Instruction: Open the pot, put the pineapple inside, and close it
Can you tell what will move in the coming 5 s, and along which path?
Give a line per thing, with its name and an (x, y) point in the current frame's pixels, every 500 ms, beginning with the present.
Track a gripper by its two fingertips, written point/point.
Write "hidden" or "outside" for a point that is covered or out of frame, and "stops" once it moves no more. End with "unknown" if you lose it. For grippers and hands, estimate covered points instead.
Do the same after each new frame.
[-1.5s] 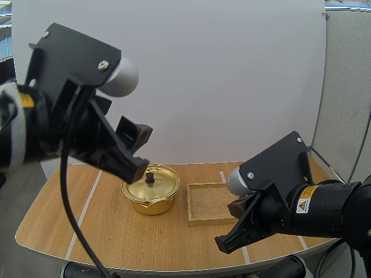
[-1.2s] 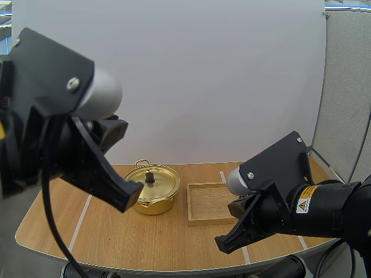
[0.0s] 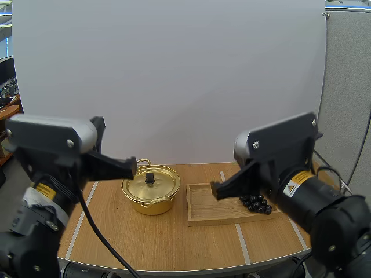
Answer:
left gripper: (134, 167)/(101, 123) (141, 201)/(109, 164) (146, 218)/(115, 185) (152, 232)/(121, 202) (151, 231)/(120, 201) (151, 232)/(121, 202) (144, 228)/(109, 200) stops
right gripper: (213, 191)/(238, 156) (216, 214)/(243, 181) (216, 226)/(245, 194) (216, 235)/(245, 204) stops

